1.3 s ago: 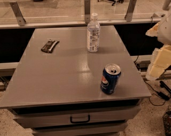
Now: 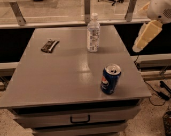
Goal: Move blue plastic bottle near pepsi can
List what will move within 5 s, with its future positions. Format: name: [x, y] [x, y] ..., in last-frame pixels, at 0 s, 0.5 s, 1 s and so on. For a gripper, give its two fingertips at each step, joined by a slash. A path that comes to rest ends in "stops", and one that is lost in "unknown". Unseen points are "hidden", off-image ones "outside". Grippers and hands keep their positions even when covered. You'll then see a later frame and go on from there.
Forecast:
clear plastic bottle: [94, 34] [94, 34] [94, 34] [94, 34] [94, 34] [93, 33] [95, 34] [99, 34] [101, 39] [100, 46] [100, 50]
robot gripper: [135, 50]/[138, 12] [120, 42]/[125, 8] [104, 39]/[113, 10] [96, 38]/[106, 13] [90, 36]/[98, 18] [88, 34]/[94, 21] [90, 34]/[95, 22] [95, 35]/[100, 22] [98, 40]/[103, 26] [98, 48]/[102, 31] [99, 52]/[103, 34]

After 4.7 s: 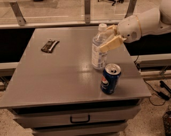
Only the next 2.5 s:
clear plastic bottle: [100, 48] [100, 51] [100, 53] [101, 54] [102, 54] [103, 55]
blue pepsi can: [110, 79] [110, 79] [110, 79] [112, 80] [115, 81] [111, 79]
robot gripper: [98, 50]/[102, 33] [99, 53]/[103, 35] [100, 57]/[103, 37] [102, 60]/[102, 37] [109, 68]/[100, 33] [109, 63]/[101, 28]

